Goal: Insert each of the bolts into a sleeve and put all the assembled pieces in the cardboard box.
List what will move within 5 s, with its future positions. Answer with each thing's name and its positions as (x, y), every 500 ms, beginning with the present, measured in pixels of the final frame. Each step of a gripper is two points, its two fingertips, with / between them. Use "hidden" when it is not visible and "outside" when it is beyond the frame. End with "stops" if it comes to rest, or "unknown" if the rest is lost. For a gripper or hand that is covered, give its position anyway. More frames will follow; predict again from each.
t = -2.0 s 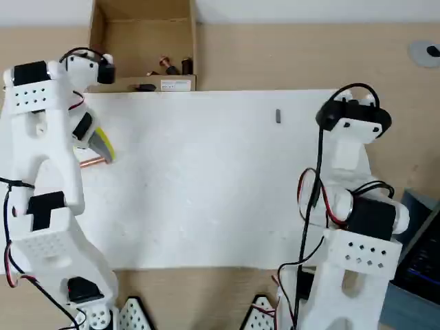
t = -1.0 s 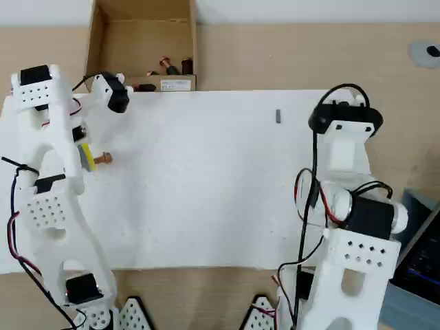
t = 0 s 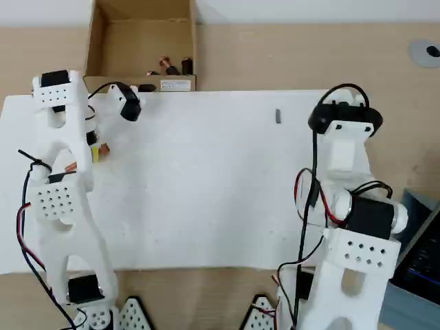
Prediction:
copper bolt: (88, 158) (92, 153) hidden (110, 138) (112, 151) (117, 158) (145, 161) (168, 170) (173, 170) (179, 174) (184, 186)
left gripper: (95, 162)/(89, 153) (101, 142)/(95, 134) (110, 124)/(103, 119) (120, 135)/(110, 133) (119, 142)/(108, 146) (121, 145)/(108, 151) (149, 152)/(137, 157) (172, 161)/(160, 164) (176, 160)/(164, 162) (182, 162)/(169, 165) (190, 175)/(176, 178)
right gripper: (321, 198)/(334, 199) (322, 197)/(335, 199) (321, 198)/(334, 199) (303, 197)/(317, 196) (266, 188)/(280, 184) (218, 195)/(230, 187) (191, 202)/(202, 192) (187, 204)/(198, 193) (188, 202)/(199, 190) stops

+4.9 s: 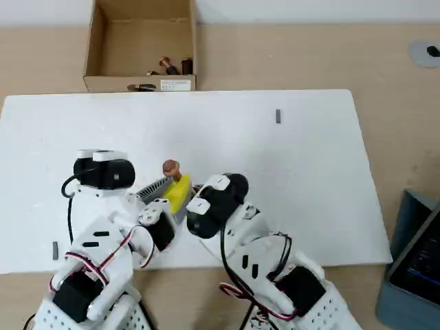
copper bolt: (183, 184) (190, 194) (195, 199) (204, 199) (230, 180) (228, 158) hidden hidden hidden hidden hidden
left gripper: (188, 173)/(175, 176) (199, 184)/(184, 186) (185, 174)/(176, 175) (163, 165)/(158, 165) (116, 161)/(113, 161) (114, 179)/(111, 179) stops
right gripper: (188, 201)/(199, 188) (189, 204)/(200, 191) (188, 202)/(201, 189) (194, 197)/(208, 185) (219, 178)/(232, 169) (218, 155)/(232, 147) (184, 80)/(196, 73) (158, 45)/(170, 39) (158, 57)/(169, 52) (163, 62)/(173, 56) (162, 63)/(177, 50)

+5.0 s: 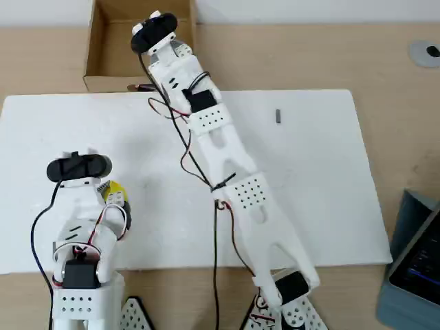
right gripper: (162, 63)/(177, 50) (173, 65)/(188, 54) (184, 67)/(199, 58) (205, 71)/(220, 65) (255, 88)/(273, 83) (299, 125)/(318, 123) (296, 162)/(313, 160) (277, 189)/(291, 186) (272, 197)/(285, 194) (271, 201)/(282, 199) (269, 206)/(279, 203)

